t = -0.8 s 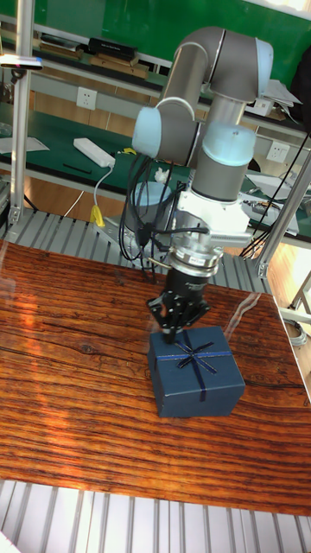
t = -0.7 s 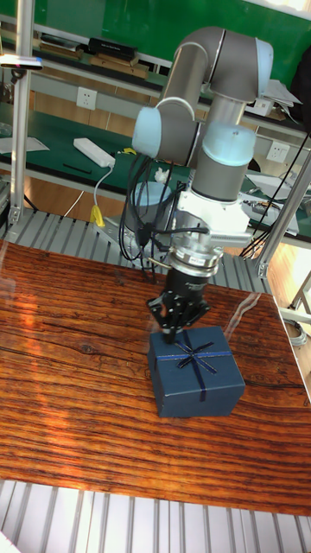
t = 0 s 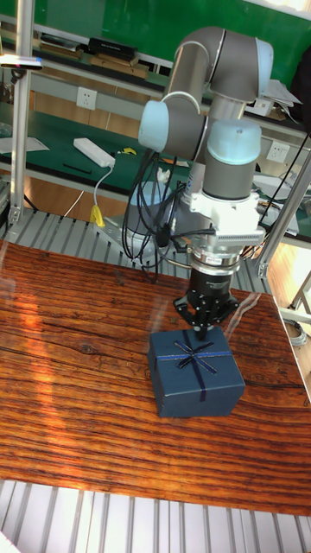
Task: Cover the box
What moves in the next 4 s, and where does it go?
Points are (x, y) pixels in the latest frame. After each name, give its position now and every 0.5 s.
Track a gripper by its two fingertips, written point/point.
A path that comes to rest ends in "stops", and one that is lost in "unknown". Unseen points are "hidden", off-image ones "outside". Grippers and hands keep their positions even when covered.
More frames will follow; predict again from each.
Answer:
black robot gripper: (199, 339)/(204, 339) (204, 341)/(209, 341) (209, 343)/(214, 344) (213, 345)/(218, 346) (217, 348)/(222, 349) (218, 353)/(223, 353) (217, 354)/(221, 354) (215, 354)/(220, 355) (213, 354)/(218, 355)

